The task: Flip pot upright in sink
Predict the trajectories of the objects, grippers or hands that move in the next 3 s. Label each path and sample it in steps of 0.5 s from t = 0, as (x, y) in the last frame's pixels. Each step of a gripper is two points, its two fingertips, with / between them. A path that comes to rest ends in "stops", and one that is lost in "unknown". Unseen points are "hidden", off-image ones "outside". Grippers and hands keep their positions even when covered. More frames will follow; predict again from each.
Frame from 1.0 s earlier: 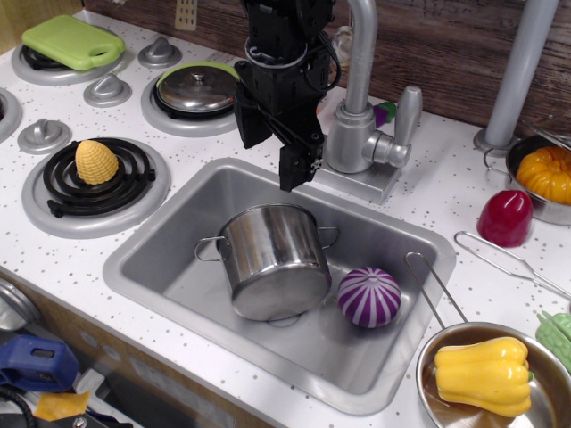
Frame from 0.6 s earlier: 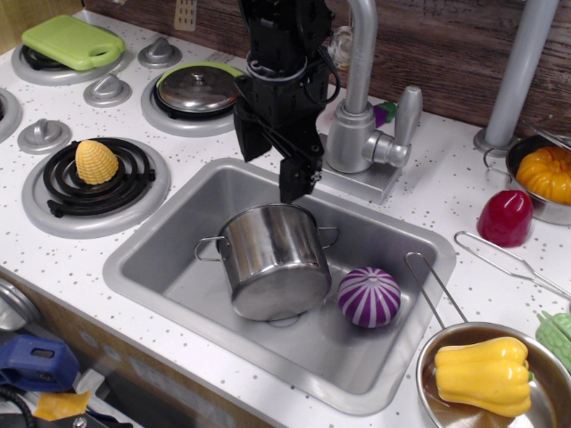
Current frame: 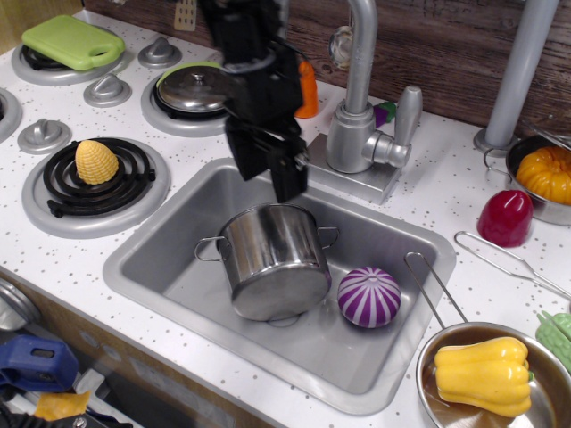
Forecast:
stainless steel pot: (273, 261) (273, 261) (273, 261) (273, 264) (272, 267) (280, 277) (286, 287)
black robot gripper: (247, 177)/(284, 200) (241, 191)/(278, 200) (255, 211)/(297, 218) (272, 221)/(300, 229) (289, 231)/(303, 240) (307, 247)/(321, 253) (302, 250)/(334, 267)

